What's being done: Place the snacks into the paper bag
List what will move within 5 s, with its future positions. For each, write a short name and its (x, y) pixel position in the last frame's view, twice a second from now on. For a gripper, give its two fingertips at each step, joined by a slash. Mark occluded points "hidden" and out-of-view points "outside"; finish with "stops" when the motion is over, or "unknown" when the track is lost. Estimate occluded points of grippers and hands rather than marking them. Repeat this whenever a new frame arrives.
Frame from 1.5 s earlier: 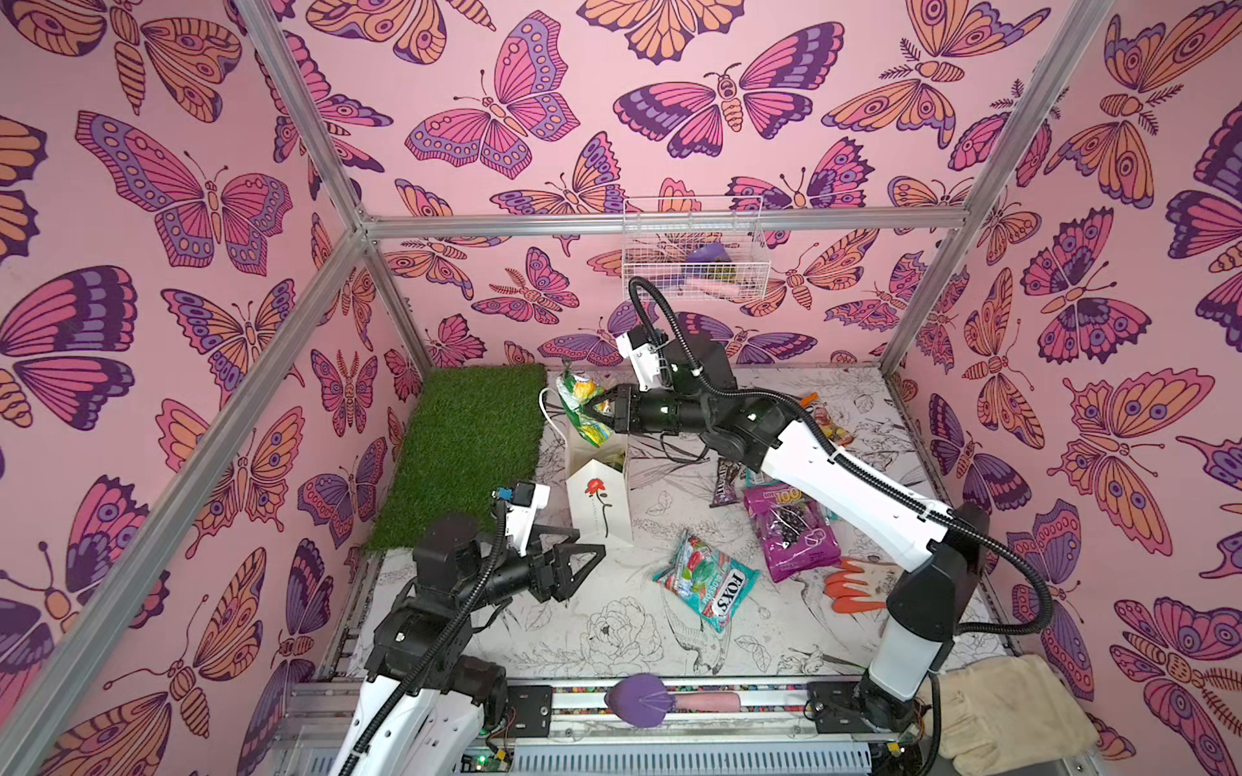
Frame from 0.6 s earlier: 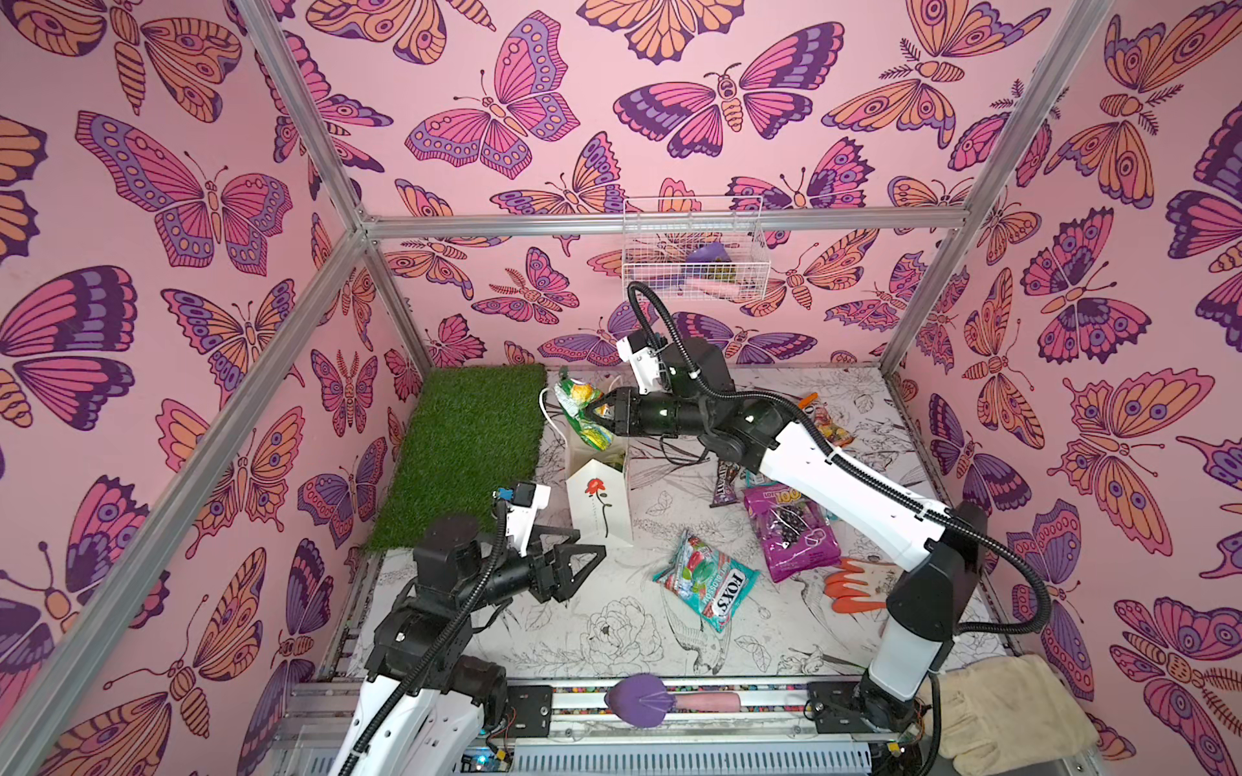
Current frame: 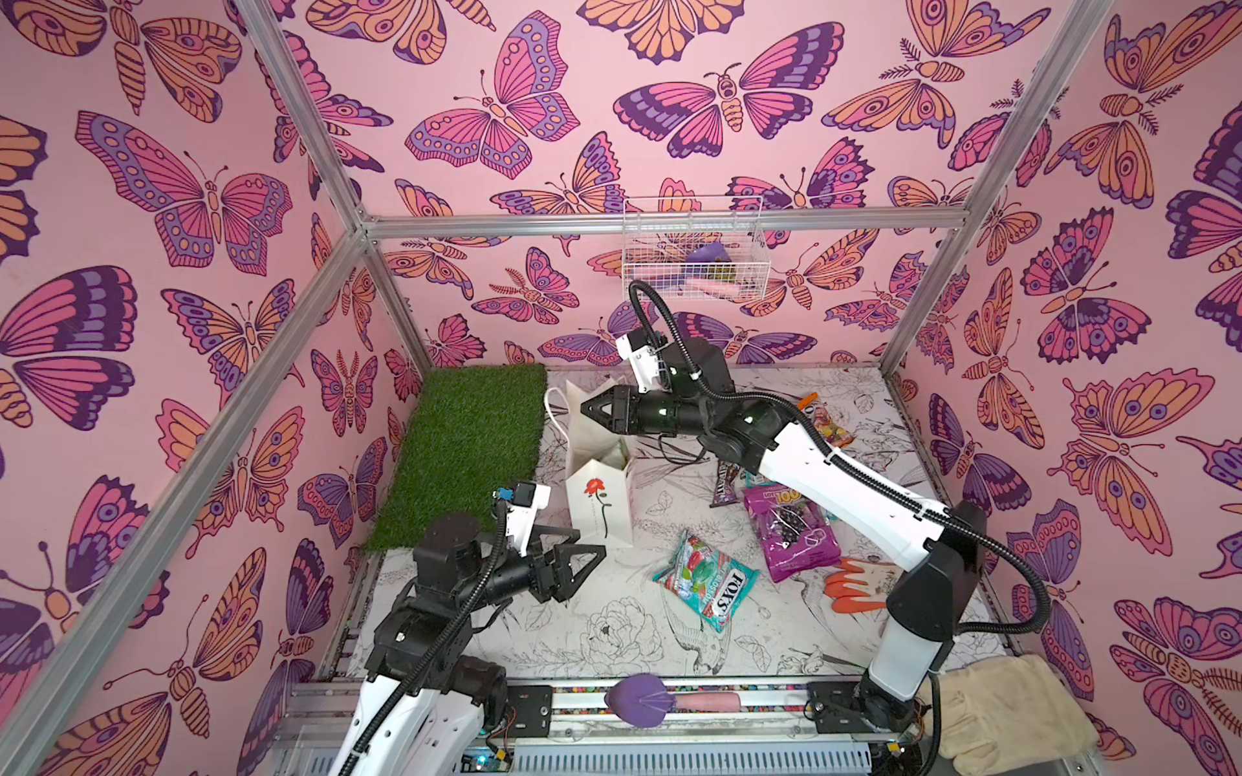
robot's left gripper: (579, 534)/(605, 550) (579, 534)/(605, 550) (578, 535)/(607, 548) (634, 552)/(671, 575) (652, 554)/(691, 575) (656, 560)/(696, 579) (660, 563)/(698, 581) (664, 567)/(700, 584) (668, 570)/(702, 587) (673, 573)/(698, 586) (689, 578)/(693, 580)
robot's right gripper: (581, 407)/(592, 408) (578, 408)/(594, 409) (612, 413)/(647, 409) (697, 428)/(740, 421) (752, 438)/(803, 436) (763, 461)/(814, 458) (768, 471)/(820, 470) stops

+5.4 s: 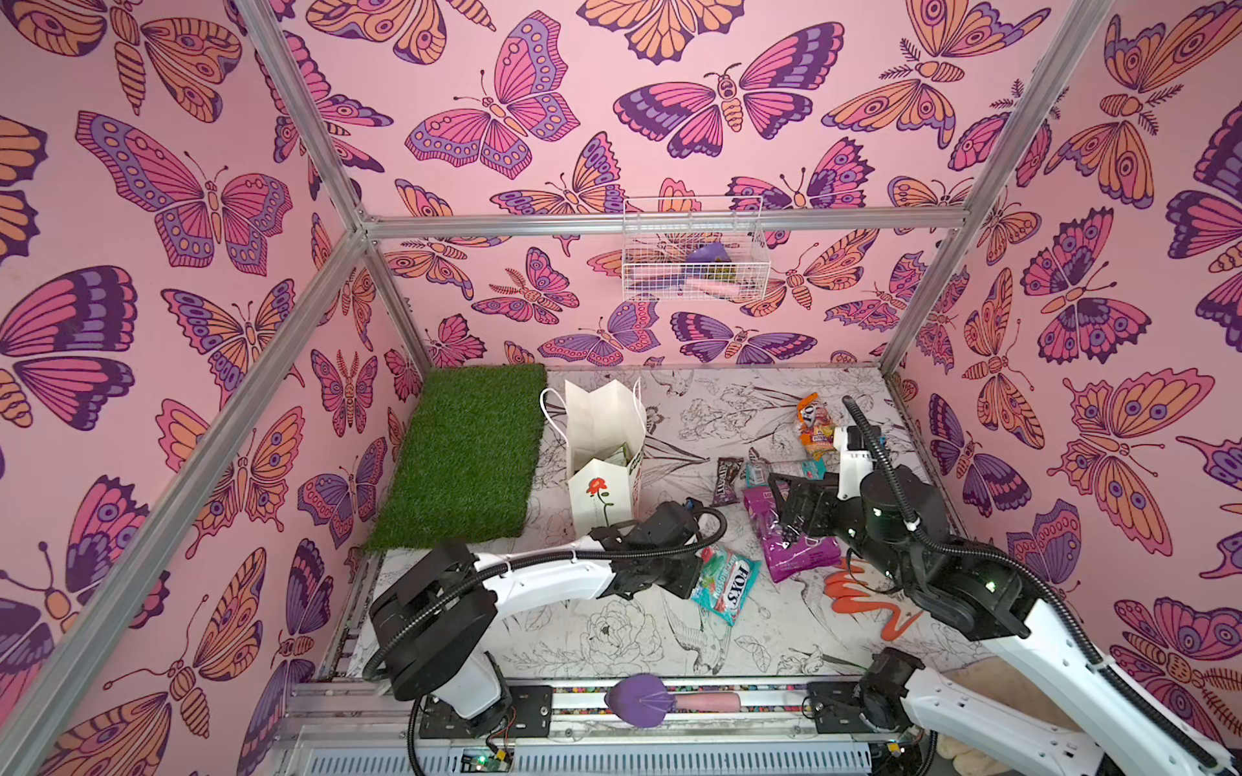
teal Fox's candy packet: (716, 576) (722, 568) (725, 556) (729, 543) (732, 531) (727, 511) (718, 489) (703, 466) (683, 450) (654, 428) (625, 406)
robot's left gripper: (693, 571)/(697, 573) (696, 559)/(701, 561) (700, 551)/(704, 554) (703, 537)/(708, 540) (703, 529)/(707, 532) (695, 509)/(699, 512) (686, 492)/(690, 496) (664, 470)/(669, 475) (648, 458)/(653, 462) (617, 433)/(623, 437) (595, 419)/(601, 422)

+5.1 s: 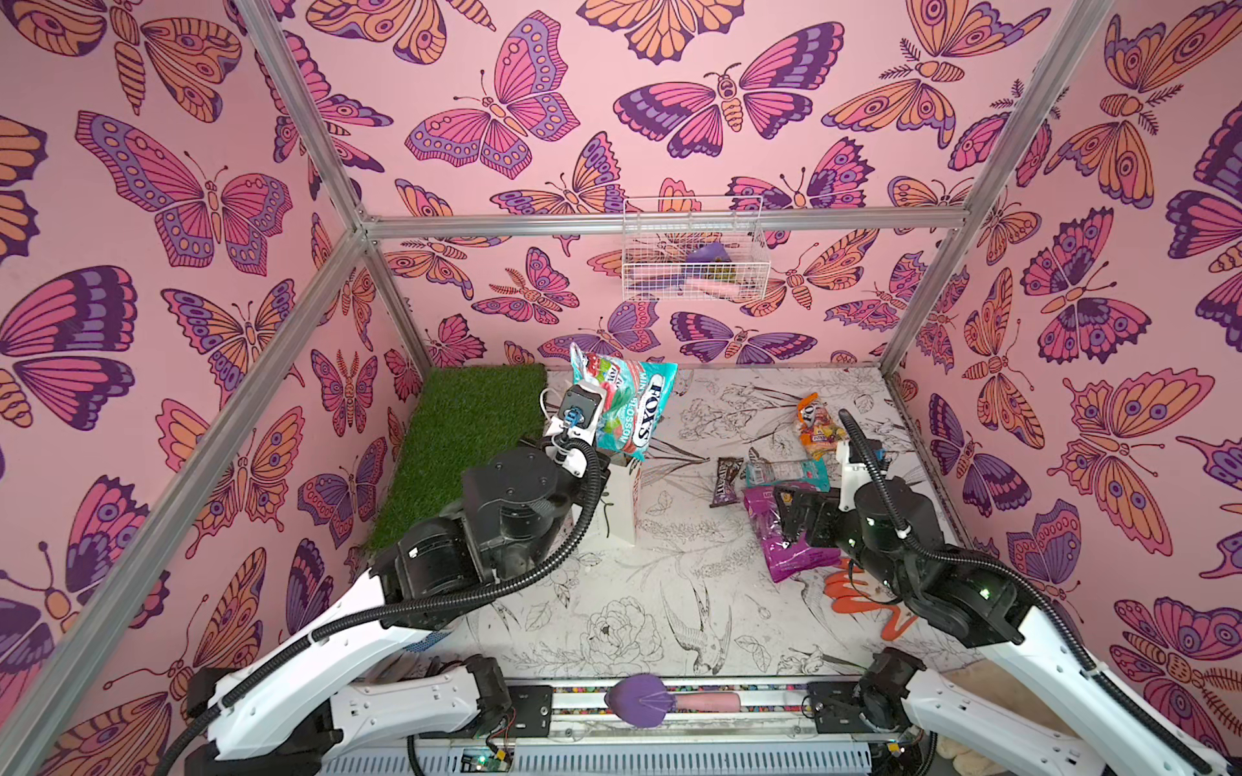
teal Fox's candy packet: (619, 402) (592, 384) (592, 372) (586, 372) (588, 379) (594, 387) (599, 396) (602, 401) (602, 409) (598, 419) (588, 423)
robot's left gripper: (589, 416)/(596, 419) (563, 400)/(569, 403) (563, 386)/(570, 388) (559, 380)/(566, 382) (565, 385)/(571, 387) (569, 390)/(574, 392) (575, 396)/(581, 398) (581, 403)/(586, 405) (580, 411)/(585, 413) (576, 423)/(580, 425) (566, 426)/(571, 428)

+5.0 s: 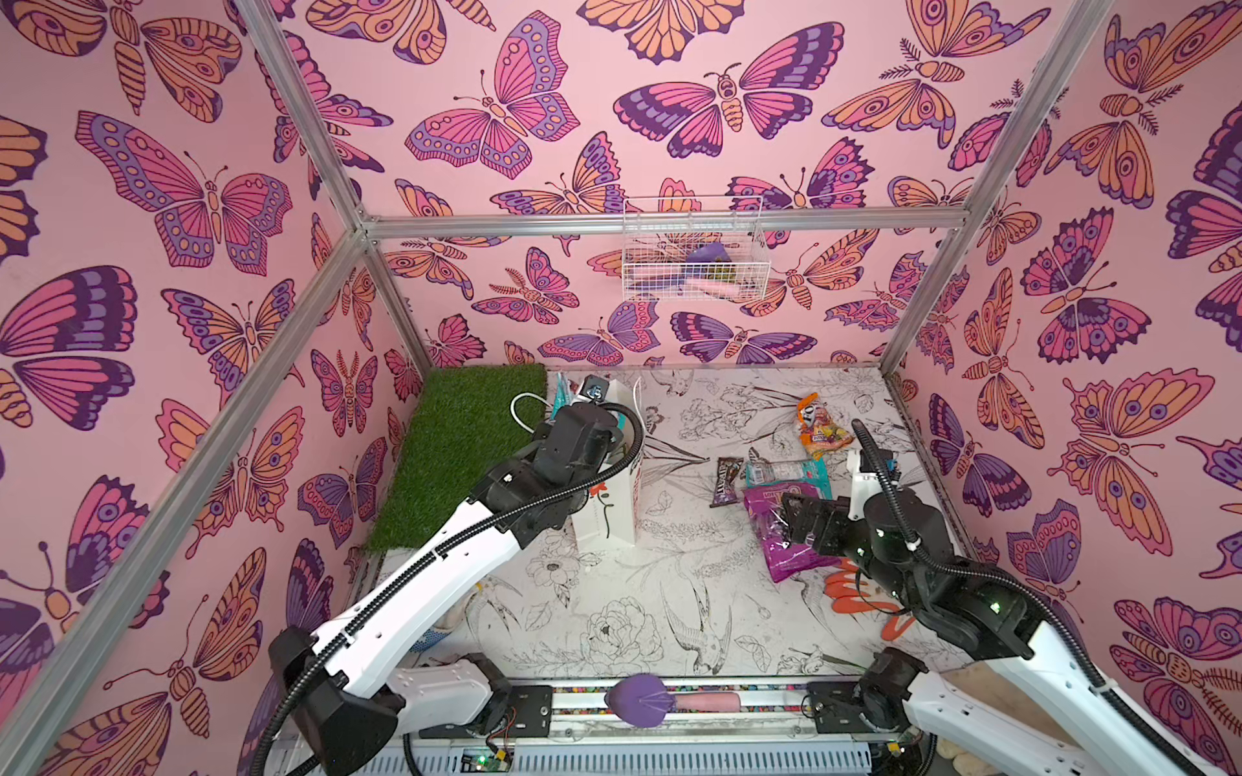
teal Fox's candy packet: (588, 423) (592, 421) hidden hidden hidden hidden hidden hidden (609, 468) stops
robot's left gripper: (566, 426)/(571, 428) (571, 423)/(576, 425) (572, 406)/(601, 421) (581, 407)/(610, 422) (604, 410)/(633, 428) (643, 418)/(671, 439) (663, 428)/(690, 449) (687, 441)/(714, 461) (698, 464)/(725, 482) (704, 491)/(730, 504) (707, 499)/(732, 507)

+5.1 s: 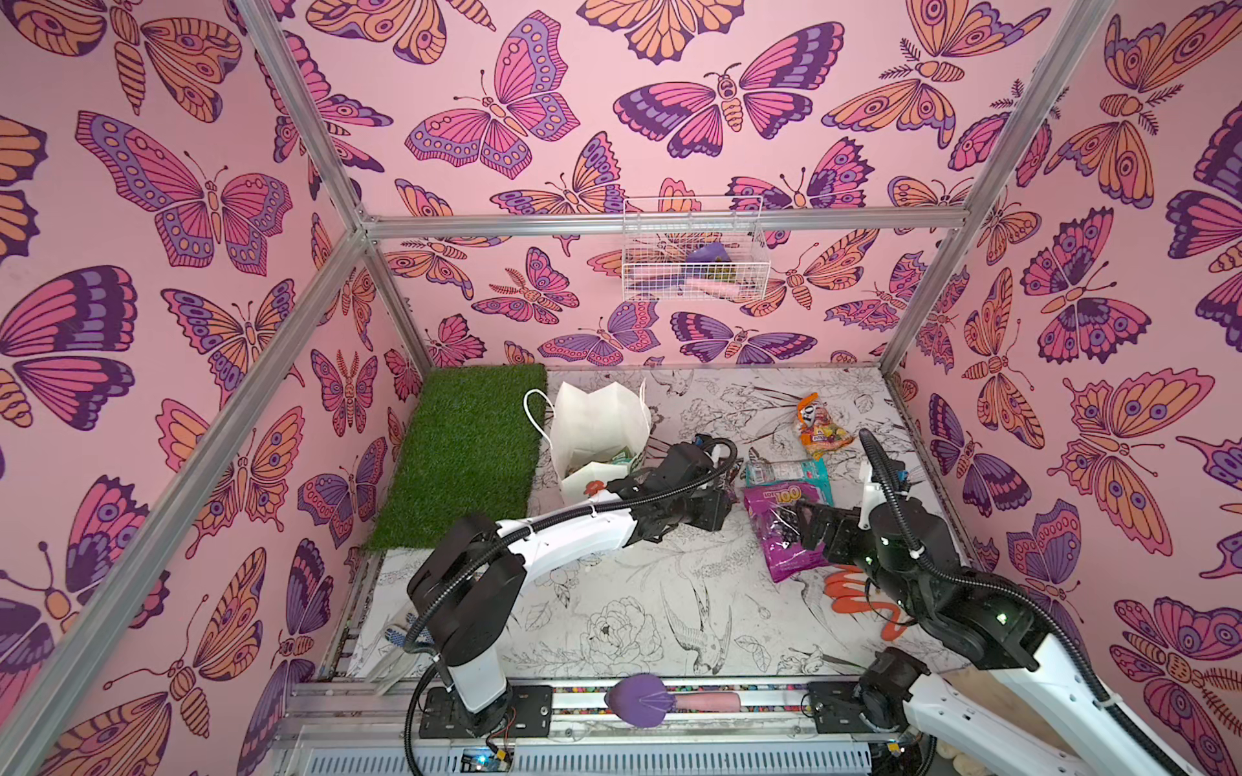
robot's left gripper: (708, 501)/(733, 508) (718, 513)/(743, 519) (725, 525)/(752, 529) (731, 534)/(761, 537) (736, 536)/(777, 539) (745, 538)/(786, 539) (755, 539)/(792, 539) (763, 541)/(792, 540) (781, 541)/(786, 541) stops

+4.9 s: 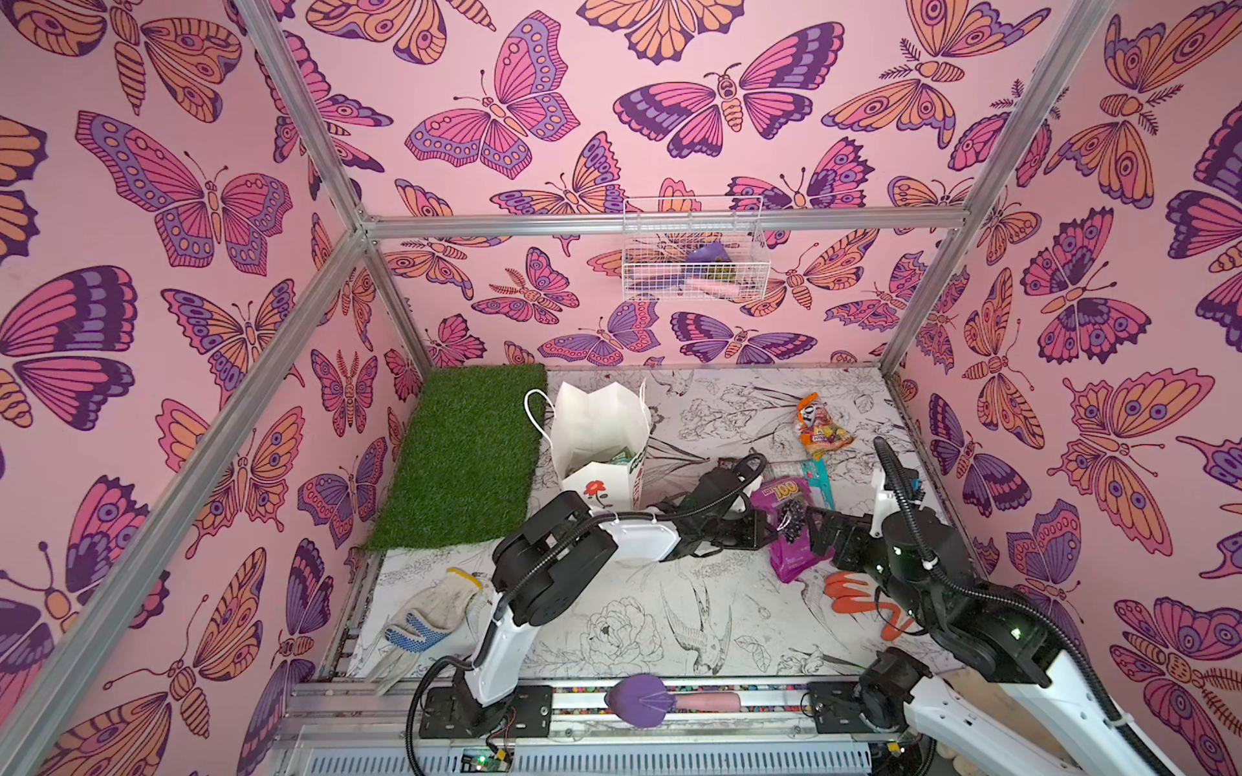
purple grape candy packet: (788, 528) (781, 523) (779, 522) (776, 516) (772, 502) (770, 477) (751, 455) (727, 435) (699, 419) (664, 409) (609, 400)
robot's left gripper: (779, 537)/(780, 537) (774, 530)/(775, 530) (773, 530)/(774, 530) (771, 524)/(772, 524) (769, 513)/(770, 514) (766, 493)/(767, 494) (751, 470)/(752, 472) (734, 455)/(735, 456) (705, 440)/(707, 441) (675, 436)/(676, 437) (625, 429)/(627, 430)

